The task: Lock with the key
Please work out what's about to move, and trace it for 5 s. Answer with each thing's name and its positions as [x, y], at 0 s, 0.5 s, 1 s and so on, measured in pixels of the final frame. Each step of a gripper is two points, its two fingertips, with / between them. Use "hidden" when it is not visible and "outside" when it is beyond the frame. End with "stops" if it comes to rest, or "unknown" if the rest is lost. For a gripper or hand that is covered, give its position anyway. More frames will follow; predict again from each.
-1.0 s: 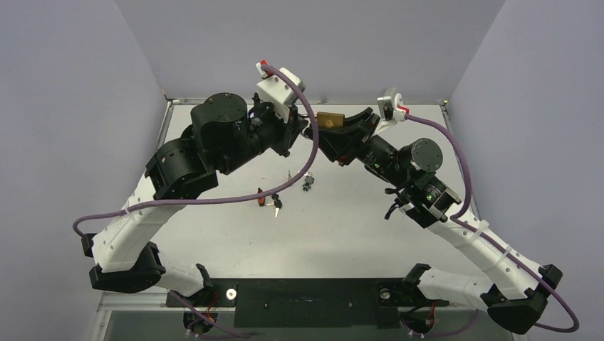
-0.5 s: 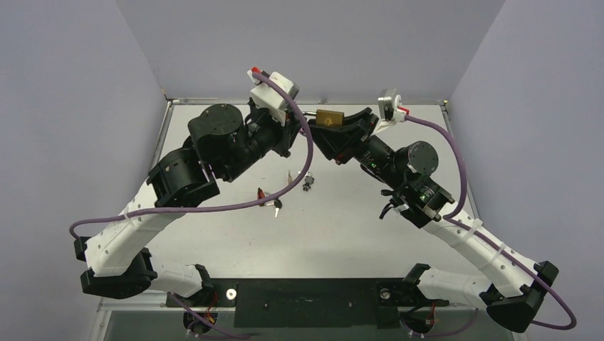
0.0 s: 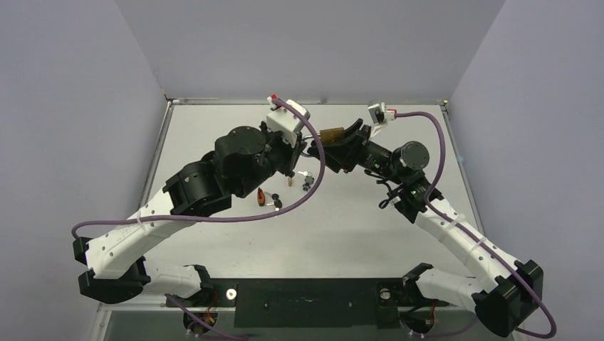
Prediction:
large brass padlock: [327, 137] [337, 144] [327, 154] [324, 155] [326, 153] [325, 158] [324, 161] [324, 165] [324, 166] [322, 161] [319, 152]
small silver key with ring: hidden hidden [329, 175] [332, 174] [335, 175] [336, 179] [336, 183] [335, 187] [336, 187] [334, 181] [332, 169]
robot's left gripper: [307, 142]/[308, 143] [324, 147]/[325, 148] [329, 133]/[329, 133] [331, 126]/[331, 127] [332, 124]/[333, 124] [323, 132]/[327, 136] [324, 139]/[327, 142] [325, 145]/[326, 147] [325, 149]/[326, 150] [325, 147]/[325, 147] [318, 133]/[318, 133]
robot's right gripper: [307, 149]/[309, 145] [315, 154]/[314, 149] [320, 157]/[318, 151] [324, 163]/[318, 155] [325, 163]/[323, 162] [322, 168]/[321, 167] [320, 173]/[319, 171] [321, 176]/[320, 174] [320, 176]/[319, 175] [323, 171]/[322, 161] [332, 165]/[333, 157]

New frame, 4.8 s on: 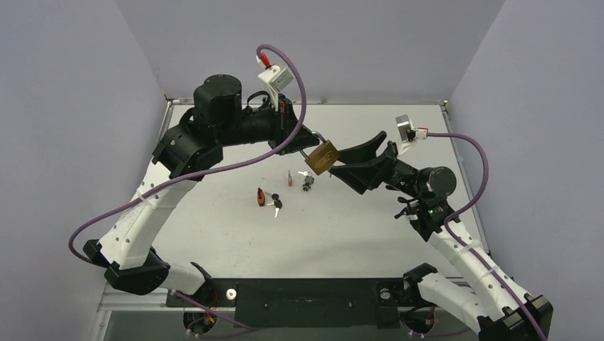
large brass padlock: [319, 154] [319, 148] [319, 145] [319, 145] [316, 144] [309, 131] [321, 157] [330, 178] [336, 188] stops
small silver key with ring: [332, 170] [333, 165] [333, 163] [332, 163] [330, 165] [329, 171] [360, 175] [365, 184] [366, 190] stops
robot's left gripper: [319, 139]/[320, 139] [317, 128]/[318, 129] [317, 129]/[318, 129] [318, 129]/[318, 129] [314, 127]/[314, 127] [305, 112]/[305, 112] [321, 143]/[322, 143] [335, 171]/[335, 172] [342, 175]/[342, 175] [337, 171]/[351, 175] [332, 148]/[348, 151]
robot's right gripper: [332, 167]/[333, 156] [328, 167]/[330, 161] [328, 166]/[329, 159] [327, 163]/[327, 160] [326, 163]/[327, 161] [328, 167]/[329, 165] [360, 168]/[363, 170] [369, 183]/[372, 185] [366, 182]/[369, 184] [364, 182]/[367, 184] [359, 179]/[372, 189]

